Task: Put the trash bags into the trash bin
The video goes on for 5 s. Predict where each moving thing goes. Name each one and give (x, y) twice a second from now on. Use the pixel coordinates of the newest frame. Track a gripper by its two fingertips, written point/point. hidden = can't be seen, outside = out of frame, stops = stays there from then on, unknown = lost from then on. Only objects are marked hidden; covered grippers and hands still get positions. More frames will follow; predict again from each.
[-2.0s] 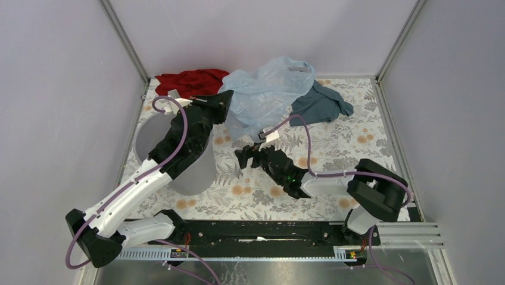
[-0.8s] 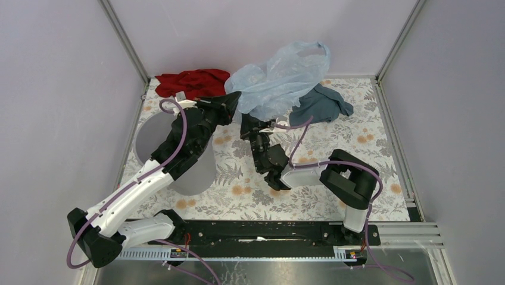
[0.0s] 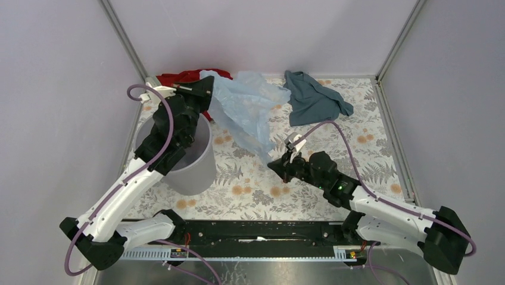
light blue plastic trash bag: (245, 110) (250, 119) (281, 137) (273, 145) (272, 161) (294, 180) (297, 151) (297, 155) (281, 150) (260, 140) (254, 136)
robot's left gripper: (210, 77)/(210, 77) (212, 76)/(212, 76) (261, 100)/(273, 96) (241, 93)/(261, 94) (222, 99)/(242, 93) (278, 139)/(287, 144) (280, 139)/(293, 149) (285, 128)/(296, 132) (266, 113)/(266, 113) (251, 109)/(251, 109) (251, 108)/(251, 108)
robot's right gripper: (268, 164)/(268, 164) (279, 179)/(279, 179) (287, 167)/(287, 167) (291, 143)/(291, 143) (300, 149)/(300, 149) (293, 139)/(293, 139) (296, 119)/(296, 119) (291, 111)/(291, 111) (298, 126)/(310, 128) (301, 155)/(322, 155) (280, 175)/(300, 174)

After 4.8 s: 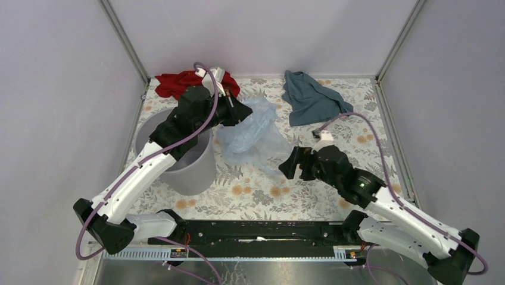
light blue plastic trash bag: (253, 137) (256, 136) (259, 139) (279, 125) (303, 47) (285, 89) (290, 103) (294, 148) (297, 165) (297, 165) (295, 160)
robot's left gripper: (251, 110)/(251, 110) (251, 108)/(251, 108) (252, 109)/(252, 109) (253, 93)/(253, 93) (225, 57)/(225, 57) (253, 48)/(253, 48) (248, 105)/(248, 105) (273, 144)/(273, 144) (288, 138)/(288, 138) (292, 122)/(292, 122) (287, 120)/(295, 120)
robot's right gripper: (280, 166)/(299, 165) (291, 164)/(310, 166) (288, 155)/(294, 157) (312, 117)/(312, 117) (338, 91)/(338, 91) (334, 64)/(334, 64) (313, 126)/(313, 126) (320, 137)/(320, 137) (304, 139)/(305, 139) (286, 142)/(291, 137) (282, 130)/(282, 130)

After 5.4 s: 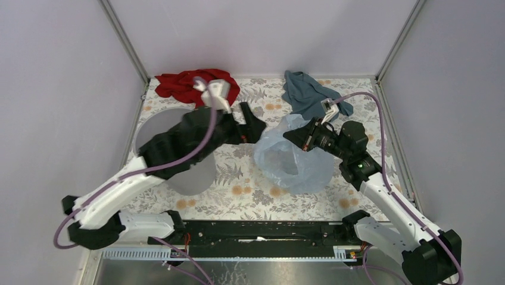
light blue plastic trash bag: (294, 157) (296, 158) (309, 165) (314, 166) (329, 164) (345, 162) (333, 127) (287, 91) (271, 103) (252, 105) (238, 106)
grey trash bin: (176, 151) (176, 151) (179, 153) (211, 148) (241, 146) (251, 143) stops
robot's left gripper: (239, 123)/(264, 123) (198, 136)/(226, 134) (212, 139)/(216, 139) (243, 135)/(244, 135) (283, 147)/(285, 148) (276, 140)/(300, 149) (213, 135)/(235, 138) (194, 144)/(212, 145) (197, 145)/(216, 145) (192, 143)/(211, 142) (187, 144)/(205, 142)
robot's right gripper: (284, 134)/(284, 134) (291, 137)/(291, 137) (299, 142)/(299, 142) (307, 142)/(307, 142) (332, 141)/(332, 141) (342, 136)/(342, 135) (311, 92)/(311, 92) (284, 47)/(284, 47) (277, 43)/(277, 43) (249, 51)/(249, 51) (240, 63)/(240, 63)

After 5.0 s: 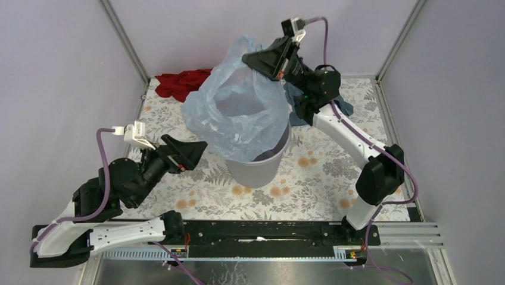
light blue plastic trash bag: (237, 106) (251, 114) (257, 120) (262, 129) (255, 130) (253, 130) (253, 137) stops
robot's left gripper: (188, 144)/(206, 142) (183, 138)/(204, 135) (206, 101)/(226, 99) (237, 134)/(251, 136) (217, 130)/(236, 133) (235, 79)/(258, 80) (265, 119)/(275, 120) (238, 119)/(254, 120) (218, 114)/(237, 122) (232, 124)/(250, 128) (235, 123)/(235, 123)
robot's right gripper: (241, 57)/(241, 57) (280, 87)/(280, 87) (279, 111)/(279, 111) (277, 116)/(277, 116) (260, 122)/(260, 122) (265, 133)/(265, 133) (265, 132)/(265, 132) (262, 128)/(262, 128) (255, 119)/(255, 119) (248, 118)/(248, 118) (252, 121)/(254, 122)

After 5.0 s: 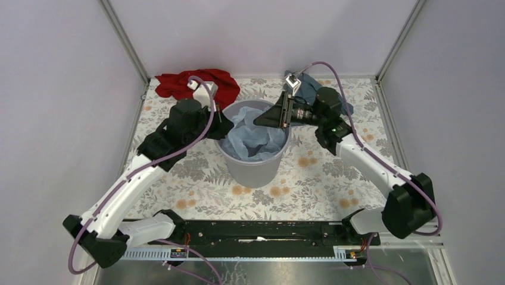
robot's left gripper: (233, 124)/(233, 124) (203, 129)/(203, 129) (188, 137)/(188, 137) (195, 138)/(196, 138) (201, 141)/(201, 141) (200, 140)/(200, 140) (199, 146)/(214, 139) (211, 142)/(212, 142) (214, 162)/(214, 162) (212, 163)/(216, 161) (184, 147)/(205, 146)
robot's right gripper: (253, 121)/(256, 122) (268, 123)/(270, 123) (285, 134)/(302, 129) (282, 139)/(291, 138) (276, 138)/(287, 138) (270, 138)/(284, 136) (273, 138)/(273, 138) (273, 140)/(273, 140) (289, 157)/(289, 157) (289, 159)/(300, 153) (293, 139)/(316, 122)

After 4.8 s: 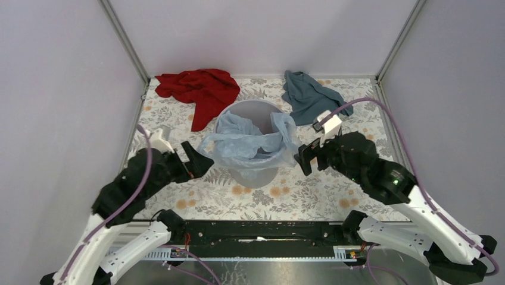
light blue plastic trash bag: (249, 144) (250, 147) (250, 144) (249, 138) (250, 133) (251, 134) (252, 135) (252, 136) (251, 138) stops
robot's left gripper: (193, 165)/(213, 160) (209, 130)/(232, 135) (214, 124)/(215, 124) (210, 112)/(210, 112) (207, 111)/(207, 111) (212, 124)/(212, 124) (216, 139)/(216, 139) (217, 159)/(217, 159) (215, 139)/(215, 139) (216, 152)/(216, 152) (217, 165)/(218, 164)
robot's right gripper: (295, 155)/(316, 139) (267, 130)/(288, 113) (284, 113)/(288, 111) (294, 110)/(294, 110) (293, 103)/(293, 103) (294, 121)/(294, 121) (289, 123)/(289, 123) (289, 123)/(289, 123) (288, 145)/(288, 145) (286, 145)/(286, 145) (286, 150)/(287, 150)

